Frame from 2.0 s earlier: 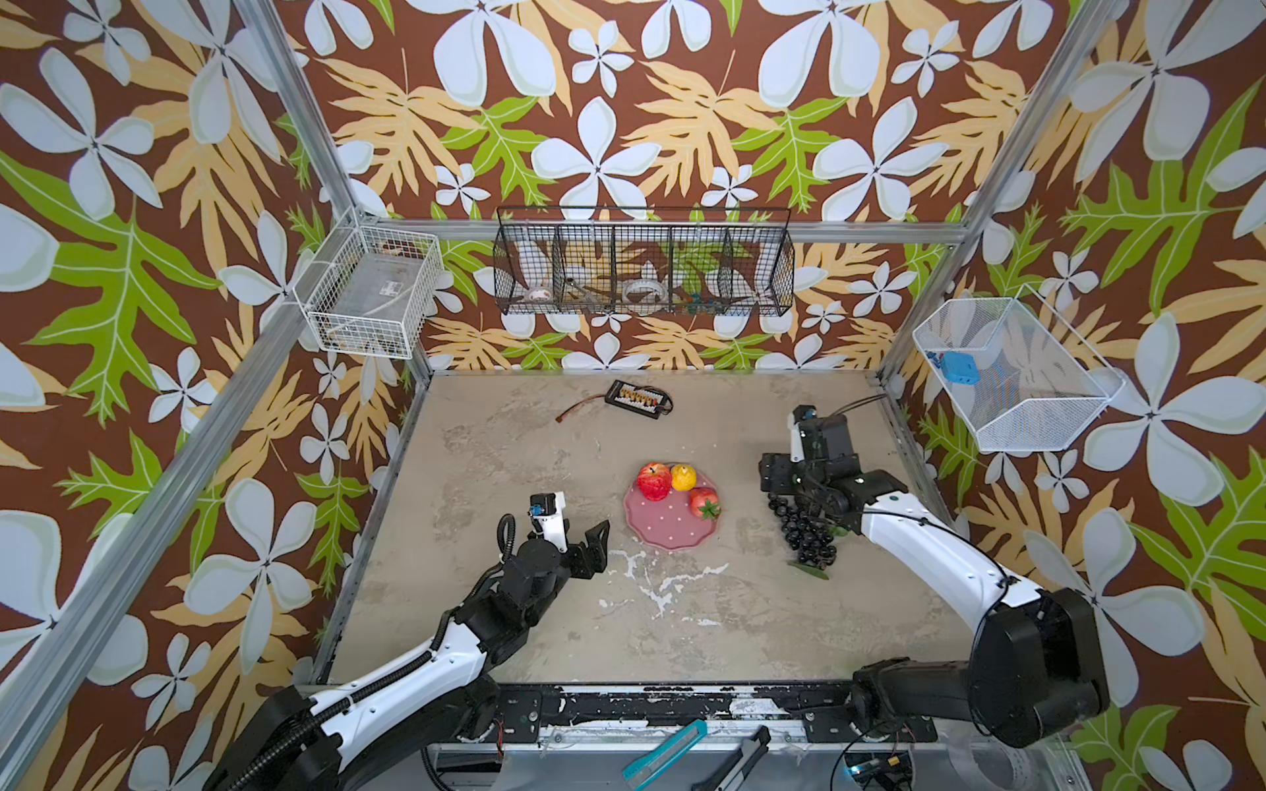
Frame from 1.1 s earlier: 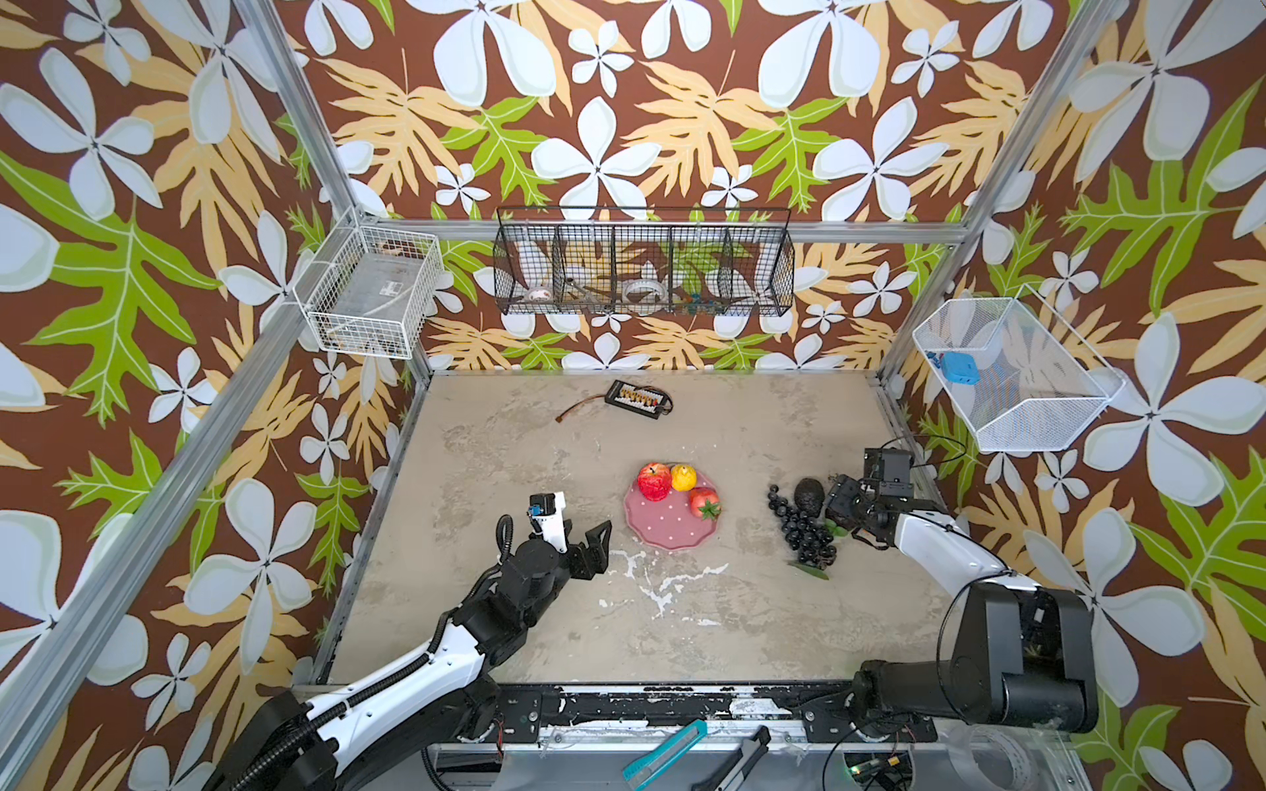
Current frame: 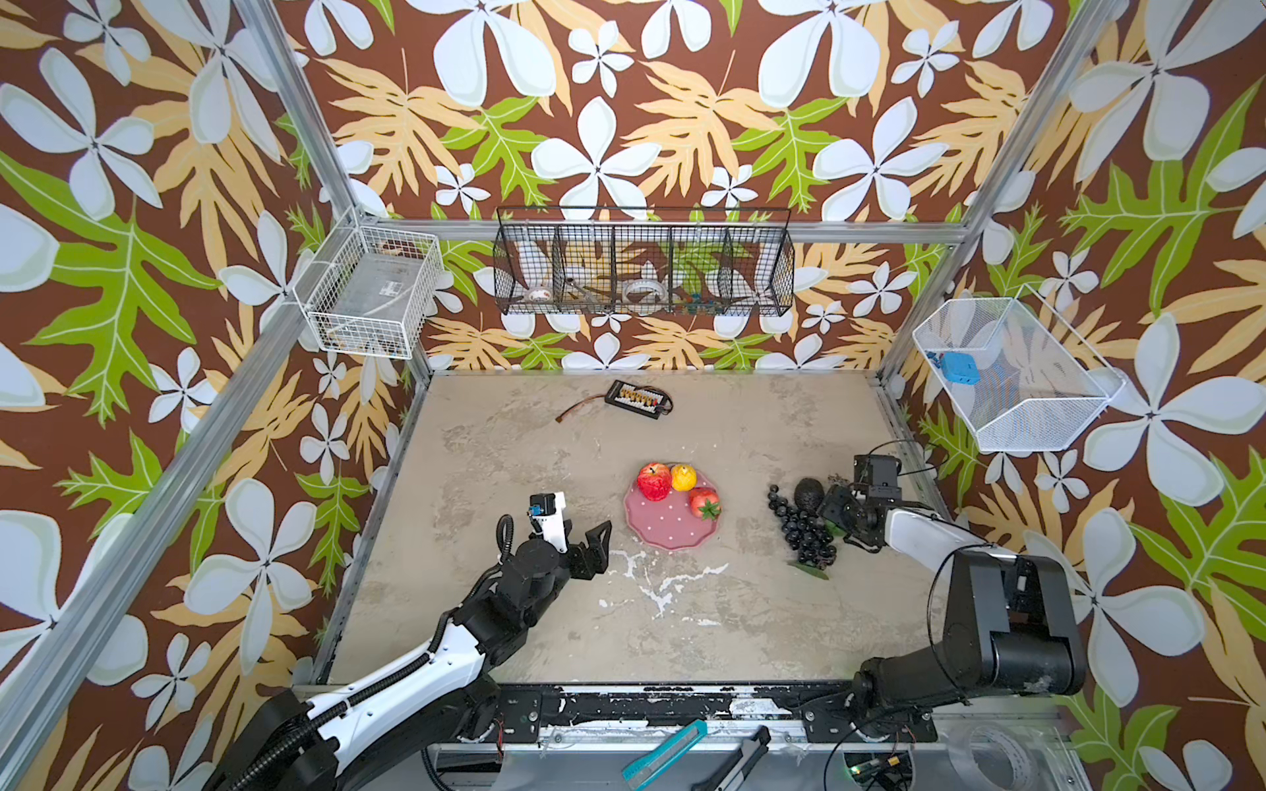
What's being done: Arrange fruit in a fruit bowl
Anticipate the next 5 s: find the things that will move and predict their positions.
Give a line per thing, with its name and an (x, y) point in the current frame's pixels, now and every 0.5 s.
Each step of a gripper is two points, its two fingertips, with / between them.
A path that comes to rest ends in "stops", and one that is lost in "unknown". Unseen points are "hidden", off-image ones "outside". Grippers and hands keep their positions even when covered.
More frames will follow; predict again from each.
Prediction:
dark purple mangosteen with green cap: (837, 520) (837, 519) (836, 507) (792, 493) (737, 490) (698, 490) (680, 492) (676, 494) (675, 494) (671, 496) (663, 504)
robot's left gripper: (572, 523)/(610, 525) (572, 523)/(610, 524) (573, 524)/(611, 526) (592, 527)/(627, 531) (639, 517)/(665, 521) (666, 519)/(681, 521) (674, 516)/(683, 518) (675, 517)/(682, 518) (677, 518)/(681, 518) (675, 519)/(679, 519) (660, 533)/(664, 534)
robot's right gripper: (826, 505)/(855, 523) (829, 503)/(855, 519) (837, 491)/(863, 507) (803, 477)/(825, 492) (726, 473)/(744, 486) (689, 479)/(707, 491) (674, 482)/(692, 493) (669, 484)/(687, 494) (667, 484)/(686, 494) (665, 483)/(689, 496) (694, 476)/(729, 485)

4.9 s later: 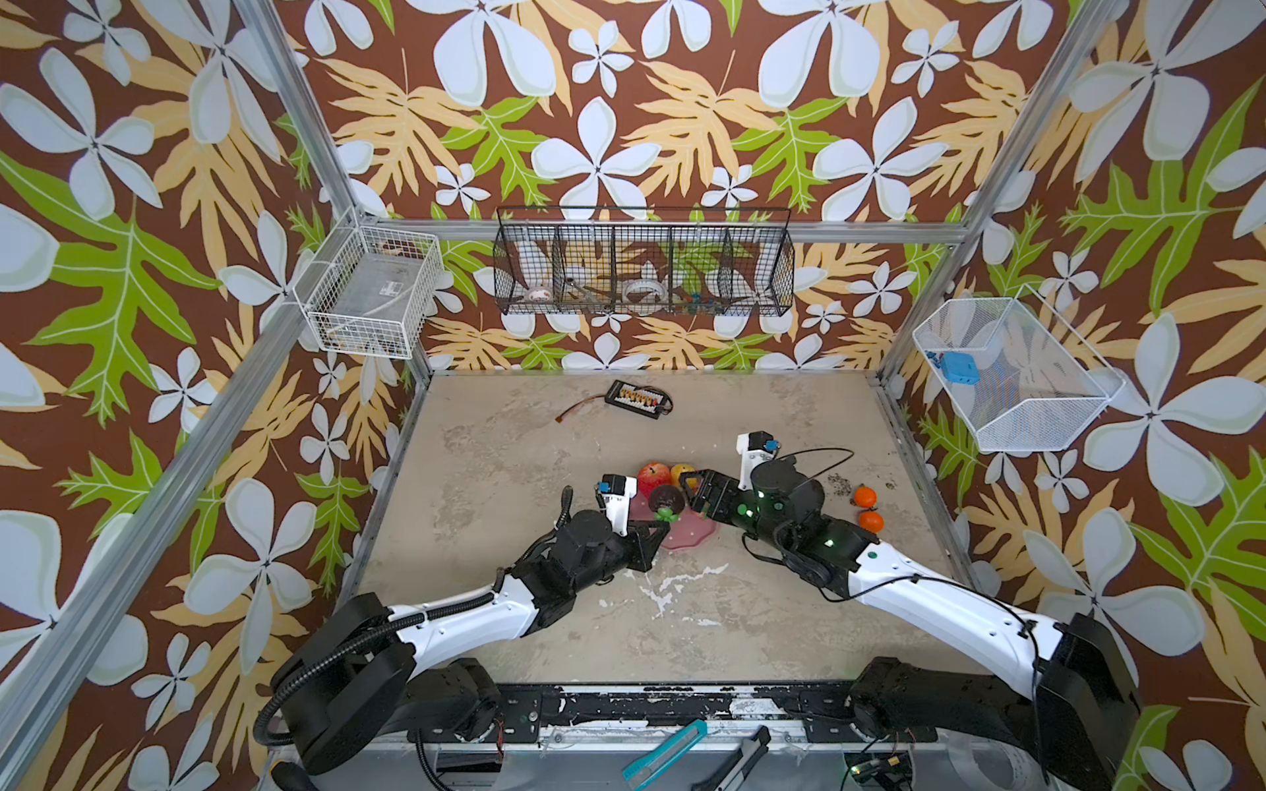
dark purple mangosteen with green cap: (665, 504) (659, 503) (653, 502) hidden hidden hidden (644, 513) stops
robot's left gripper: (665, 526)/(669, 527) (659, 534)/(663, 534) (651, 520)/(656, 519) (649, 522)/(654, 522) (644, 527)/(648, 527) (632, 524)/(643, 525) (626, 519)/(642, 521) (621, 516)/(643, 517) (607, 511)/(634, 511) (578, 520)/(610, 519) (565, 529)/(600, 531)
robot's right gripper: (680, 477)/(712, 488) (735, 492)/(777, 496) (748, 512)/(792, 513) (753, 517)/(797, 517) (755, 517)/(799, 517) (755, 517)/(799, 517) (755, 517)/(799, 517) (757, 511)/(802, 512) (773, 495)/(820, 500) (795, 481)/(840, 493) (800, 461)/(842, 477)

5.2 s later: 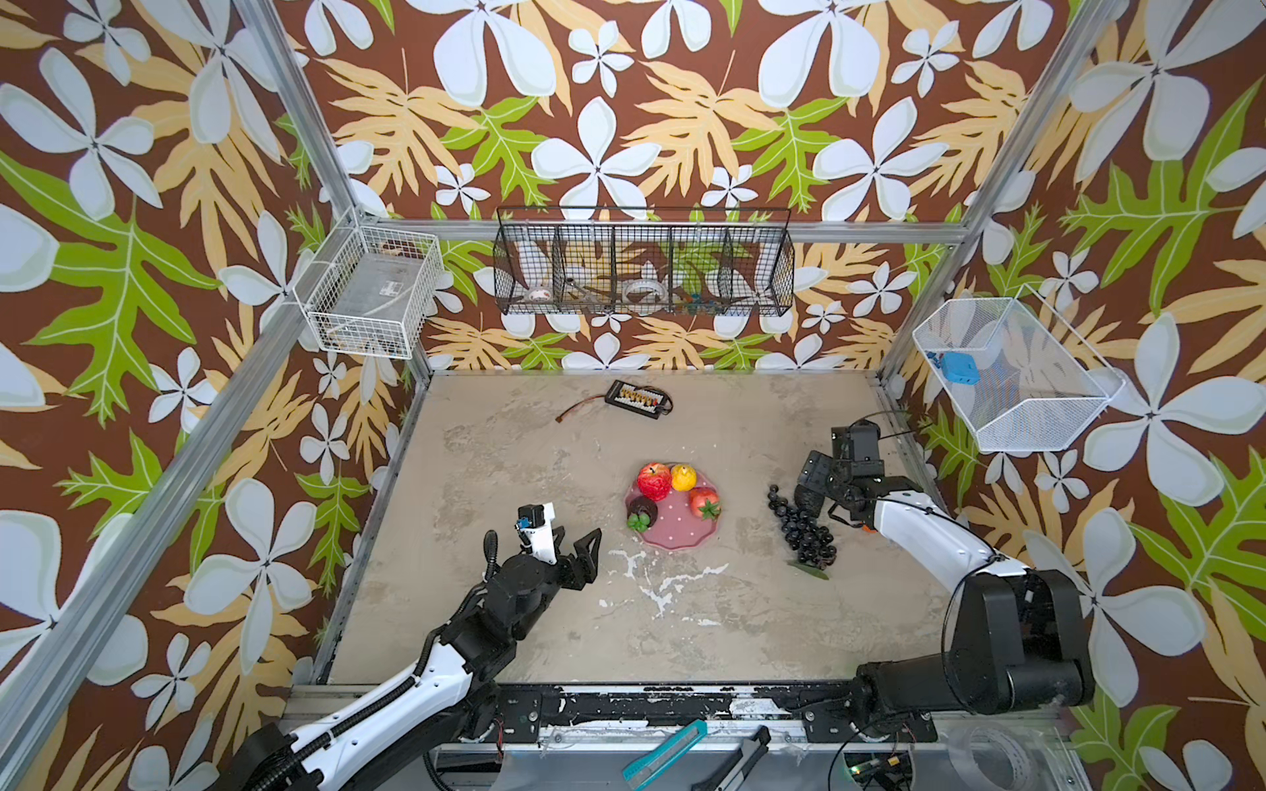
dark avocado: (809, 496) (809, 496) (809, 496) (809, 496) (813, 489) (812, 476) (765, 476) (715, 482) (692, 487) stops
robot's left gripper: (564, 529)/(599, 532) (565, 527)/(600, 530) (566, 528)/(601, 531) (566, 528)/(601, 531) (565, 528)/(601, 531) (571, 529)/(606, 533) (622, 517)/(654, 523) (655, 506)/(685, 516) (672, 504)/(698, 514) stops
robot's right gripper: (809, 467)/(849, 485) (796, 478)/(835, 492) (794, 486)/(826, 498) (796, 487)/(822, 497) (803, 483)/(827, 492) (812, 458)/(837, 469) (747, 466)/(765, 479) (699, 469)/(712, 483) (681, 477)/(694, 491) stops

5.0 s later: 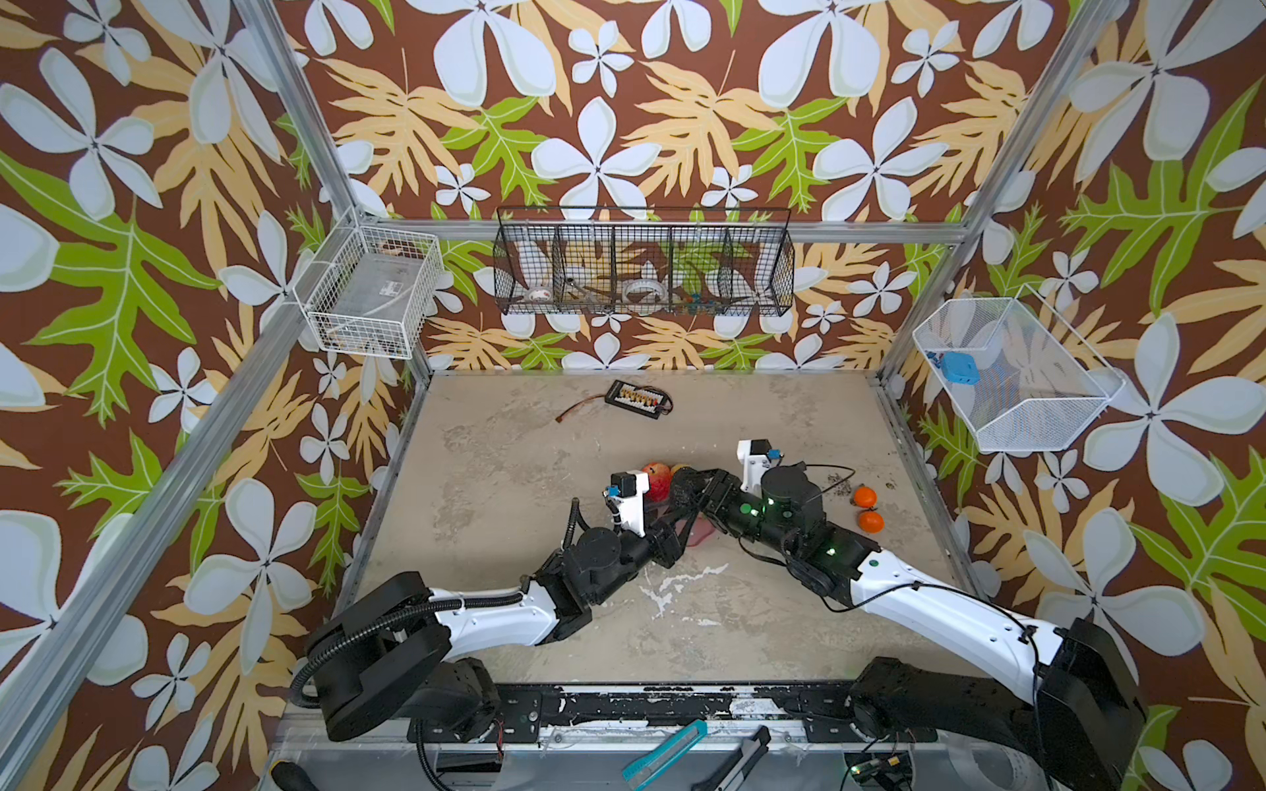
dark avocado: (686, 488) (683, 488) (679, 497) (680, 510) (686, 514) hidden hidden hidden hidden hidden hidden
robot's right gripper: (677, 478)/(689, 492) (674, 476)/(691, 494) (712, 462)/(747, 479) (773, 488)/(822, 501) (778, 493)/(828, 505) stops

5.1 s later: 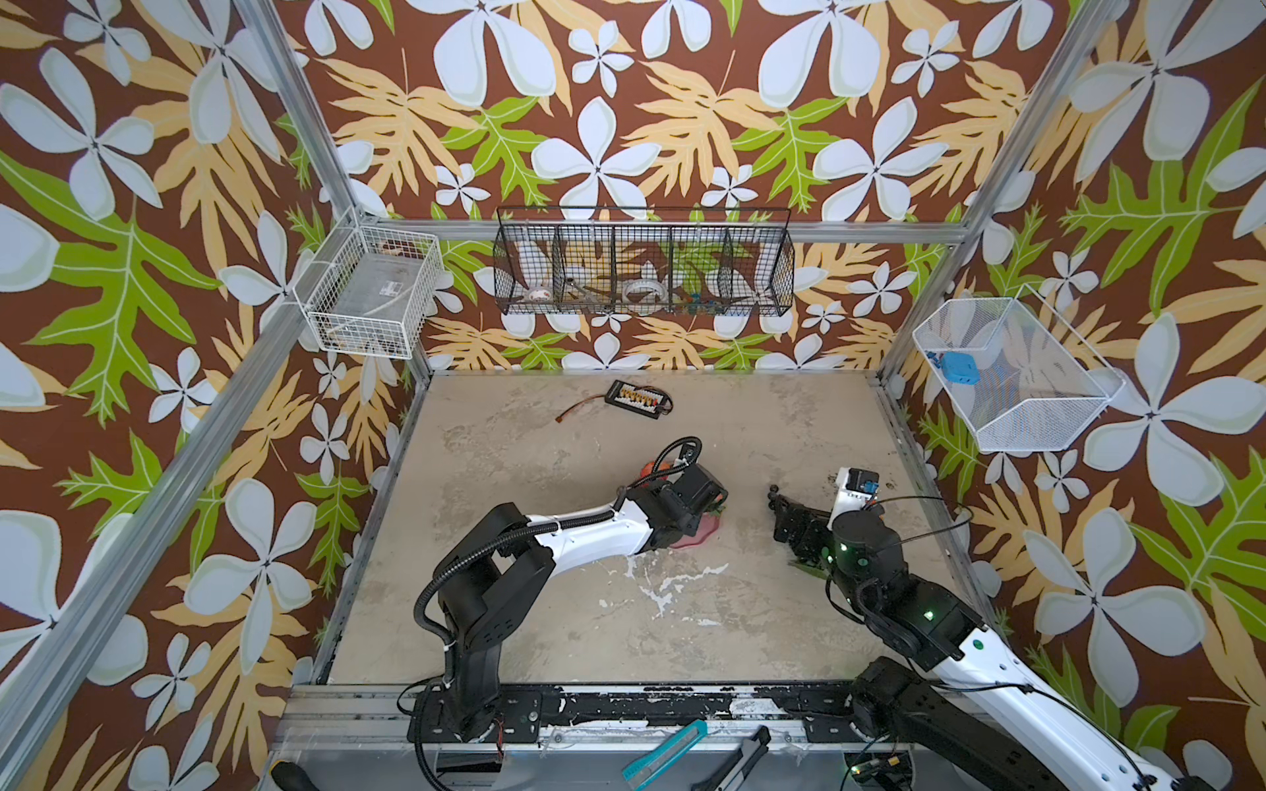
bunch of black grapes: (801, 530) (801, 530) (801, 530) (801, 530) (801, 530) (801, 530) (801, 530) (801, 530) (801, 526) (801, 522) (801, 504)
robot's left gripper: (665, 496)/(689, 504) (652, 499)/(681, 507) (595, 525)/(631, 532) (583, 528)/(620, 536) stops
robot's right gripper: (778, 498)/(829, 509) (796, 483)/(850, 497) (823, 491)/(870, 511) (821, 503)/(859, 520) (825, 537)/(849, 551) (823, 552)/(836, 562) (824, 557)/(832, 562) (826, 557)/(828, 559) (830, 544)/(831, 545) (825, 513)/(826, 513) (810, 479)/(812, 479)

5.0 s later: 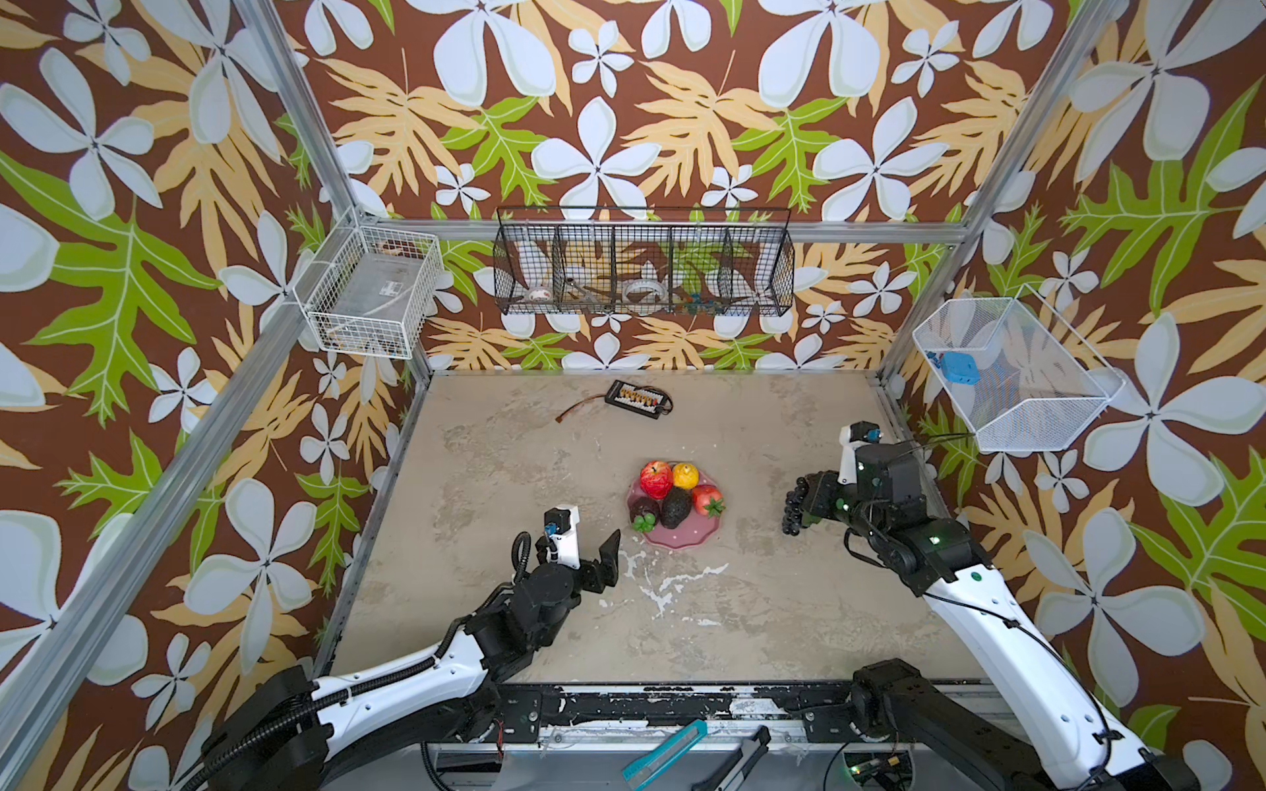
bunch of black grapes: (801, 504) (760, 498) (703, 512) (679, 511) (669, 508) (674, 517) (679, 525) stops
robot's right gripper: (810, 479)/(812, 479) (771, 467)/(772, 467) (715, 482)/(716, 482) (684, 480)/(685, 480) (673, 484)/(674, 484) (676, 490)/(677, 490) (687, 498)/(688, 498) (697, 499)/(698, 499) (693, 493)/(694, 492) (690, 490)/(695, 489) (689, 491)/(704, 488)

